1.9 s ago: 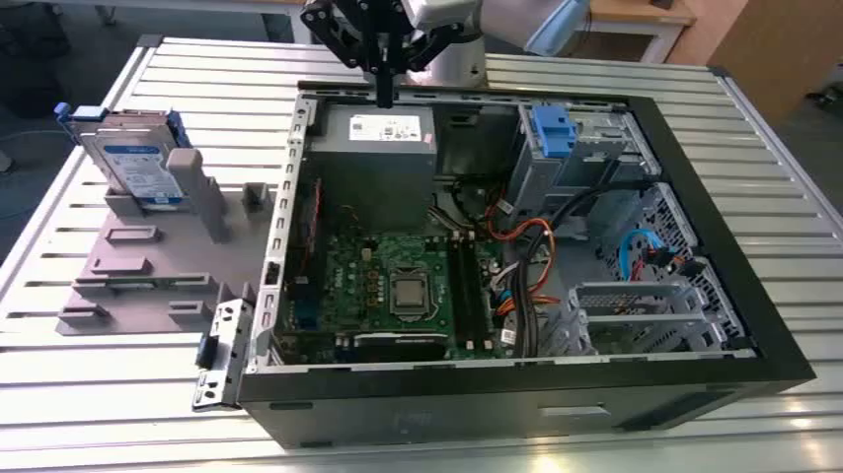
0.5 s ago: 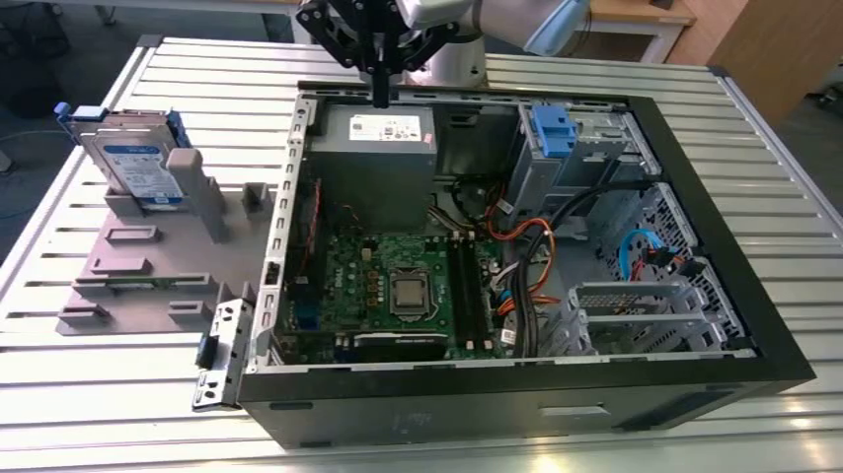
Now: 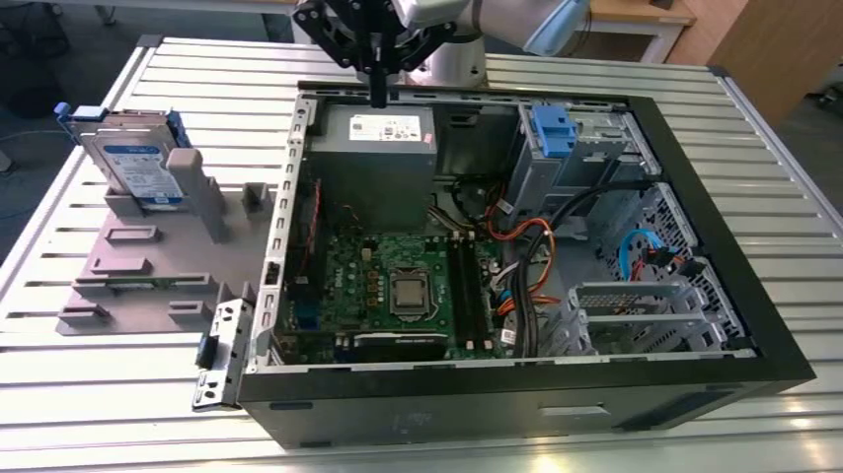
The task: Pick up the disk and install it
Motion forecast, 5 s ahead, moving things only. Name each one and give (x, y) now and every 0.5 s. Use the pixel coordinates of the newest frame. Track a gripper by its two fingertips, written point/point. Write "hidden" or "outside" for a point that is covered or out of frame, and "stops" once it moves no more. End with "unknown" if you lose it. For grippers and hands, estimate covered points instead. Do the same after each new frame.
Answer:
gripper: (389, 116)/(389, 115) (387, 116)/(387, 116) (384, 116)/(384, 116) (381, 116)/(380, 116) (378, 116)/(378, 116) (375, 116)/(375, 116) (372, 116)/(372, 116) (368, 117)/(368, 117) (364, 117)/(364, 117) (359, 117)/(359, 117) (354, 118)/(354, 118)

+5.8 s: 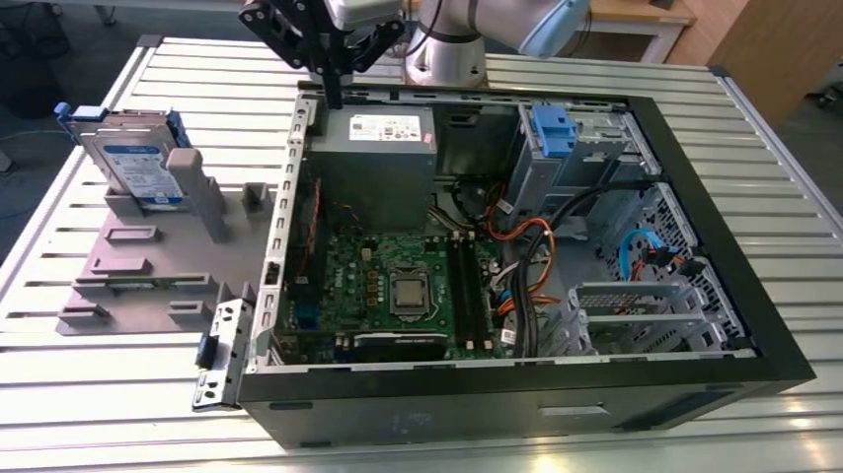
gripper: (348, 118)/(348, 118) (345, 118)/(344, 118) (341, 119)/(341, 119) (339, 119)/(338, 119) (336, 119)/(336, 119) (333, 119)/(333, 119) (330, 119)/(330, 119) (326, 120)/(326, 120) (322, 120)/(322, 120) (319, 120)/(318, 120) (315, 120)/(314, 120)

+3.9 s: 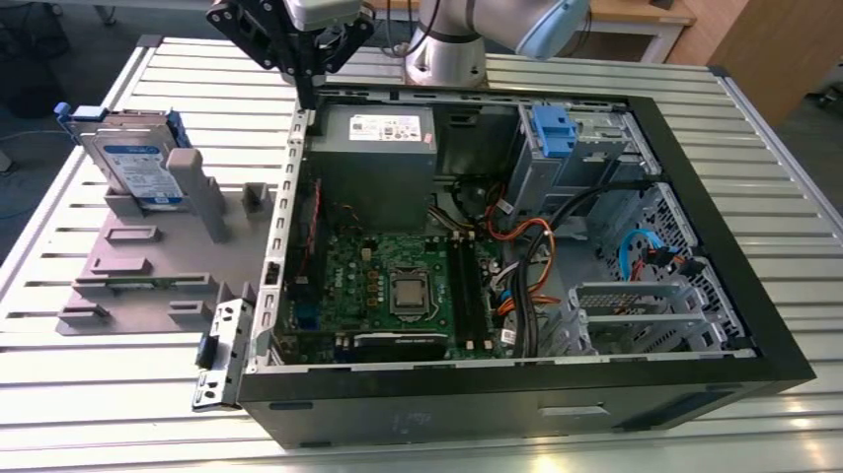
gripper: (323, 120)/(323, 120) (319, 120)/(319, 120) (315, 120)/(315, 120) (311, 120)/(311, 120) (307, 121)/(307, 120) (304, 121)/(304, 121) (301, 121)/(301, 121) (298, 121)/(298, 121) (295, 121)/(295, 121) stops

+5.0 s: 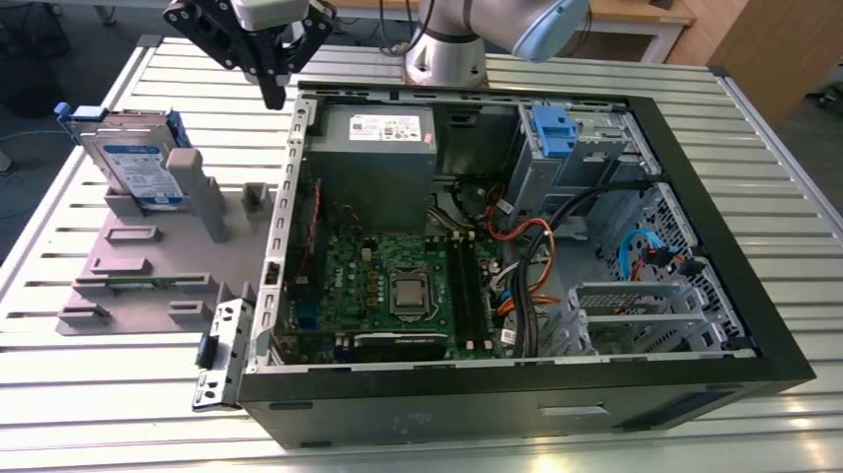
gripper: (290, 121)/(290, 121) (288, 121)/(287, 121) (285, 122)/(285, 122) (282, 122)/(282, 122) (279, 122)/(279, 122) (276, 122)/(275, 122) (272, 122)/(272, 122) (269, 123)/(269, 123) (266, 123)/(265, 123) stops

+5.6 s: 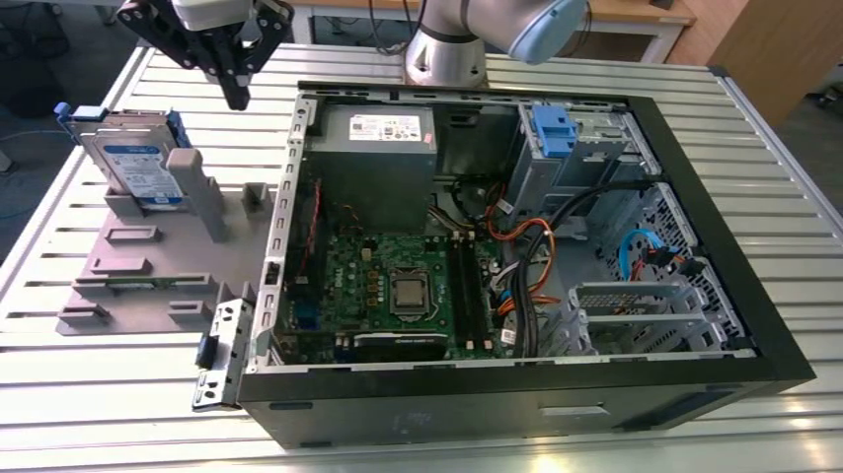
gripper: (255, 123)/(255, 123) (252, 123)/(252, 123) (249, 123)/(248, 123) (245, 124)/(245, 124) (242, 124)/(242, 124) (238, 124)/(237, 124) (235, 124)/(234, 124) (231, 124)/(231, 124) (228, 125)/(228, 125) (225, 125)/(224, 125) (221, 125)/(221, 125)

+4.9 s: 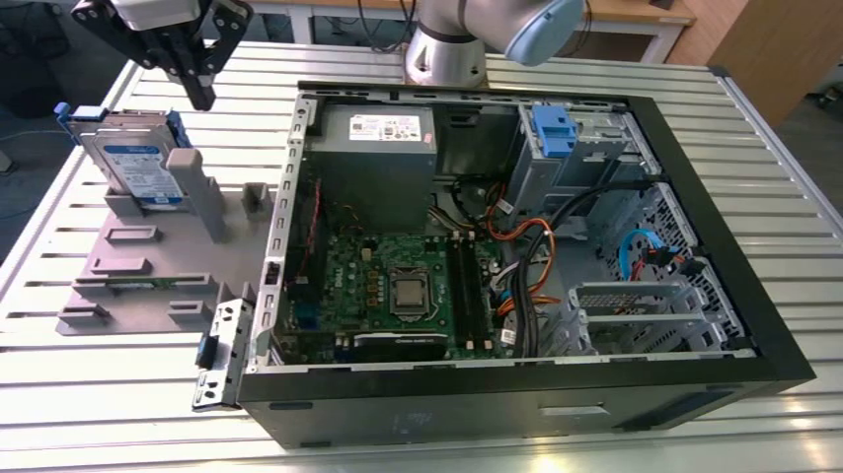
gripper: (222, 125)/(222, 125) (218, 125)/(218, 125) (215, 125)/(215, 125) (211, 125)/(211, 125) (198, 126)/(197, 126) (194, 126)/(194, 126) (192, 126)/(192, 126) (187, 127)/(187, 127) (182, 127)/(182, 127) stops

